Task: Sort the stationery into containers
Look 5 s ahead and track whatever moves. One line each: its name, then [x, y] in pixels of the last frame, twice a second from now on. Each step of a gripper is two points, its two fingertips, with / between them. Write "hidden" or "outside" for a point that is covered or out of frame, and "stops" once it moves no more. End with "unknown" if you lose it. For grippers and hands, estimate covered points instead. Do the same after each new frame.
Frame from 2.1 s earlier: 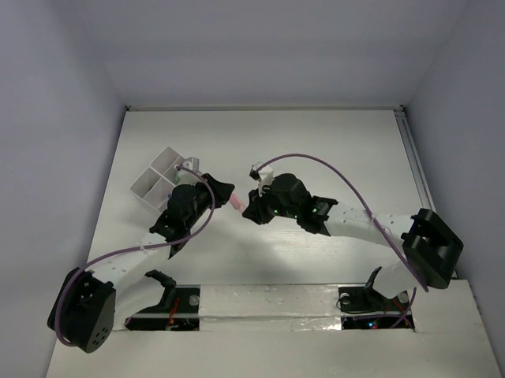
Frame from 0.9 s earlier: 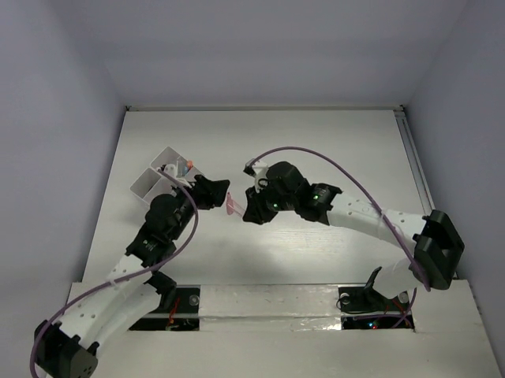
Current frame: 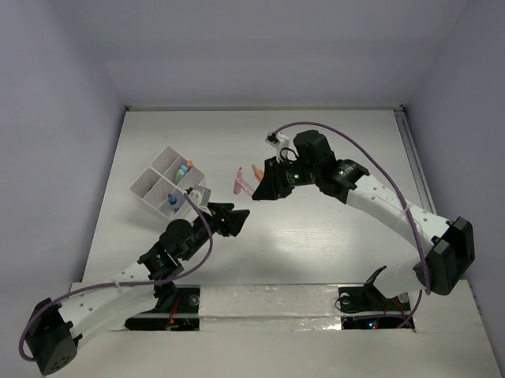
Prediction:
pink highlighter: [238, 180] [237, 183] [237, 185] [237, 186] [236, 188] [237, 192] [239, 196] [245, 200] [245, 199] [248, 201] [262, 222]
translucent pink cap: [245, 187] [246, 189] [247, 192] [248, 195] [248, 195] [251, 198] [252, 192] [253, 187] [240, 186] [237, 203] [252, 221]
robot's left gripper: [233, 203]/[247, 209] [224, 191]/[242, 197] [227, 189]/[241, 194] [232, 190]/[237, 193] [234, 195]/[237, 196] [235, 199]/[238, 201] [236, 204]/[239, 205] [241, 208]/[244, 210] [241, 207]/[244, 209] [244, 206]/[247, 208] [259, 229]/[261, 232]
robot's right gripper: [253, 196]/[256, 195] [254, 197]/[256, 196] [254, 200]/[256, 199] [253, 200]/[255, 199] [254, 201]/[256, 200] [257, 201]/[259, 200] [260, 186]/[263, 185] [257, 172]/[260, 171] [258, 166]/[258, 166] [255, 170]/[266, 166] [252, 181]/[261, 178]

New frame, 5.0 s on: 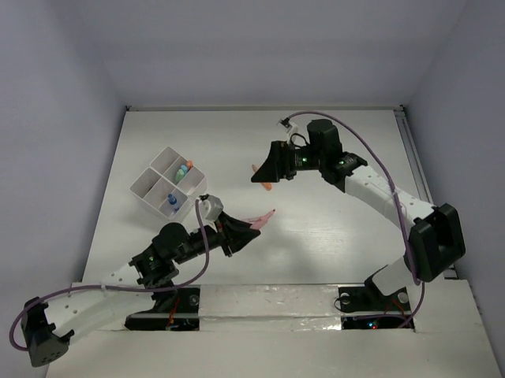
pink highlighter: [262, 221] [263, 233] [265, 229] [270, 225] [266, 225] [263, 224] [257, 219] [251, 213] [249, 212] [250, 211] [251, 205]
translucent pink cap: [252, 220] [252, 229] [255, 225] [260, 221] [261, 216] [262, 210] [261, 207] [259, 204] [257, 203] [254, 205] [255, 199]
robot's left gripper: [258, 227]/[260, 230] [255, 240]/[257, 243] [260, 237]/[262, 240] [264, 230]/[266, 233] [262, 231]/[264, 234] [256, 228]/[258, 231] [250, 223]/[252, 226] [246, 218]/[249, 219] [246, 219]/[248, 221] [249, 216]/[251, 218] [251, 207]/[253, 209]
robot's right gripper: [252, 179]/[261, 176] [253, 204]/[259, 206] [249, 205]/[247, 213] [247, 215]/[244, 221] [246, 213]/[245, 215] [251, 198]/[253, 198] [258, 191]/[261, 190] [257, 194]/[259, 193] [255, 191]/[257, 190] [250, 197]/[252, 196] [250, 192]/[251, 190]

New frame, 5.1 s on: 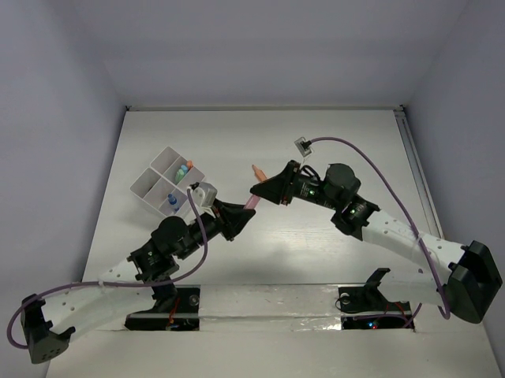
pink highlighter: [251, 204] [254, 195] [256, 192] [250, 204] [223, 182] [197, 175] [194, 179] [192, 182] stops
translucent pink cap: [255, 198] [258, 187] [260, 183] [252, 196] [226, 176] [199, 171] [197, 174] [194, 179] stops
robot's left gripper: [251, 206]/[253, 208] [252, 196]/[255, 198] [255, 192]/[258, 195] [228, 181]/[241, 191] [187, 187]/[214, 198] [175, 190]/[205, 197] [171, 189]/[201, 196] [170, 188]/[200, 194] [172, 187]/[202, 192] [190, 186]/[220, 193] [208, 190]/[235, 197]
robot's right gripper: [250, 190]/[251, 189] [250, 183]/[251, 181] [250, 181]/[252, 179] [249, 196]/[250, 196] [215, 171]/[217, 170] [191, 163]/[193, 163] [191, 165]/[193, 165] [184, 171]/[193, 169] [200, 172]/[205, 171] [260, 169]/[273, 167] [266, 194]/[279, 188]

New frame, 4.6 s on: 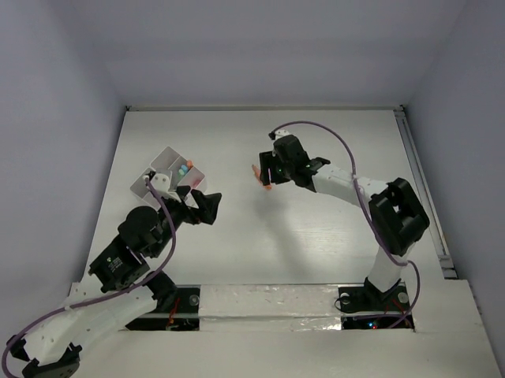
orange highlighter: [260, 175] [260, 175] [259, 175] [260, 175] [257, 179] [252, 186] [251, 189] stops
translucent orange cap: [265, 182] hidden [264, 182] [265, 182] [262, 186] [258, 194] [257, 197] stops
robot's left gripper: [191, 186]/[221, 193] [213, 193]/[239, 199] [221, 201]/[245, 203] [220, 202]/[244, 203] [225, 199]/[250, 199] [240, 194]/[251, 194] [240, 186]/[250, 186] [240, 181]/[247, 180] [243, 179]/[247, 179] [244, 178]/[247, 178] [233, 173]/[253, 177]
robot's right gripper: [261, 178]/[277, 174] [266, 194]/[278, 189] [265, 186]/[272, 183] [265, 186]/[269, 184] [264, 184]/[268, 182] [260, 201]/[263, 199] [256, 206]/[259, 203] [257, 206]/[260, 204] [259, 206]/[262, 204] [259, 208]/[262, 206] [262, 220]/[265, 218]

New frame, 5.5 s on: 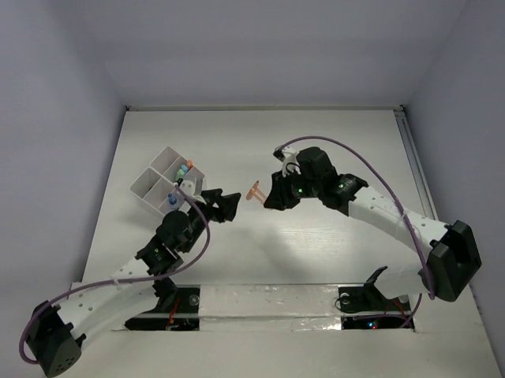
translucent orange cap: [261, 197] [260, 196] [260, 195] [259, 196] [259, 198] [262, 189] [263, 182] stops
robot's left gripper: [222, 188]/[238, 192] [232, 202]/[246, 208] [240, 191]/[254, 199] [245, 193]/[251, 196] [246, 193]/[250, 195] [248, 198]/[251, 200] [251, 203]/[254, 205] [251, 203]/[254, 205] [252, 198]/[255, 200] stops
robot's right gripper: [265, 204]/[268, 202] [264, 199]/[267, 198] [262, 200]/[265, 199] [261, 203]/[264, 201] [262, 202]/[264, 200] [267, 182]/[271, 180] [265, 165]/[265, 165] [263, 167]/[263, 167] [260, 179]/[260, 179] [265, 180]/[273, 177] [266, 168]/[283, 164]

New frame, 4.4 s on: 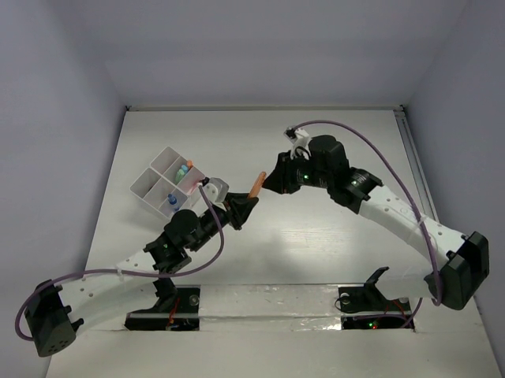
orange highlighter: [254, 192] [255, 192] [257, 194] [258, 193] [259, 194] [260, 193] [255, 195] [249, 195] [245, 190] [233, 184] [215, 180]
translucent orange cap: [260, 182] [260, 182] [262, 185] [262, 184] [263, 185] [263, 184] [258, 186] [252, 187] [248, 182] [235, 176] [216, 173]
robot's left gripper: [254, 194]/[257, 197] [253, 195]/[256, 197] [256, 198]/[260, 200] [257, 196]/[260, 198] [258, 197]/[261, 199] [259, 197]/[262, 199] [255, 198]/[258, 200] [249, 196]/[252, 198] [247, 195]/[251, 197] [217, 189]/[230, 194] [158, 187]/[184, 189]
robot's right gripper: [262, 183]/[265, 182] [267, 170]/[285, 165] [256, 172]/[267, 170] [255, 180]/[264, 179] [253, 182]/[262, 181] [255, 180]/[258, 180] [250, 183]/[253, 182] [243, 184]/[246, 183] [243, 181]/[246, 180] [237, 162]/[240, 162] [208, 156]/[212, 156]

